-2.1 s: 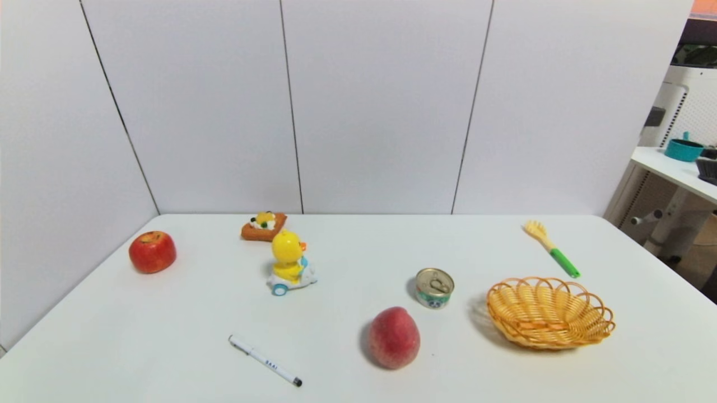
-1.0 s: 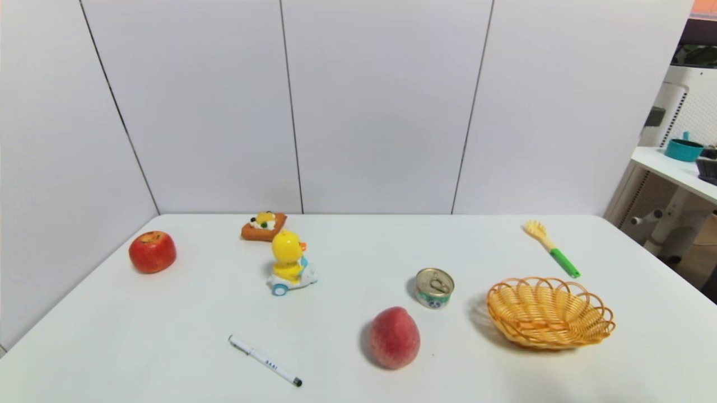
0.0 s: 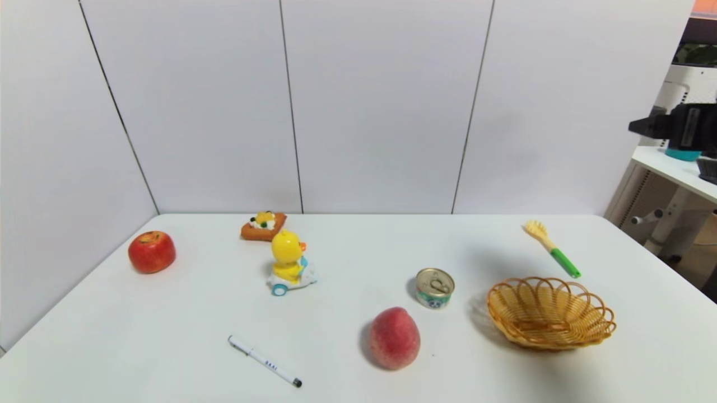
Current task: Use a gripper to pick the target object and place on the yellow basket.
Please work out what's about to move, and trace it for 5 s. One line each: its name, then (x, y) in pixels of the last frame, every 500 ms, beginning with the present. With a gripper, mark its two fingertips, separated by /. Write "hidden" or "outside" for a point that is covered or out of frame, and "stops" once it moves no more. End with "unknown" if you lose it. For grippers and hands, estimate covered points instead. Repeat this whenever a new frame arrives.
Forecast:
yellow pasta spoon with green handle: (551, 247) (551, 247) (551, 247) (551, 247) (551, 247) (551, 247) (551, 247) (551, 247) (551, 247) (554, 243) (563, 226)
black robot gripper: (630, 125)/(653, 128) (581, 169)/(601, 168) (546, 205)/(561, 203) (538, 224)/(546, 222) (537, 232)/(536, 234) (537, 236)/(529, 242) (537, 238)/(527, 246) (539, 239)/(530, 246) (542, 241)/(538, 247) (548, 240)/(550, 245) (557, 225)/(559, 228)

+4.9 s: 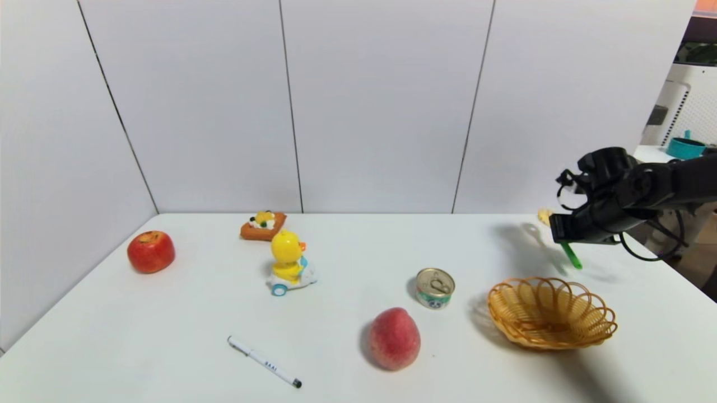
yellow pasta spoon with green handle: (559, 236) (570, 199) (554, 195) (539, 224) (540, 260) (541, 284) (538, 302) (538, 302) (534, 306) stops
black robot gripper: (553, 235)/(556, 238) (564, 200)/(566, 202) (552, 199)/(551, 204) (548, 224)/(545, 237) (549, 255)/(550, 270) (553, 278)/(556, 293) (550, 294)/(553, 311) (548, 294)/(552, 311) (545, 269)/(553, 308) (542, 251)/(553, 306) outside

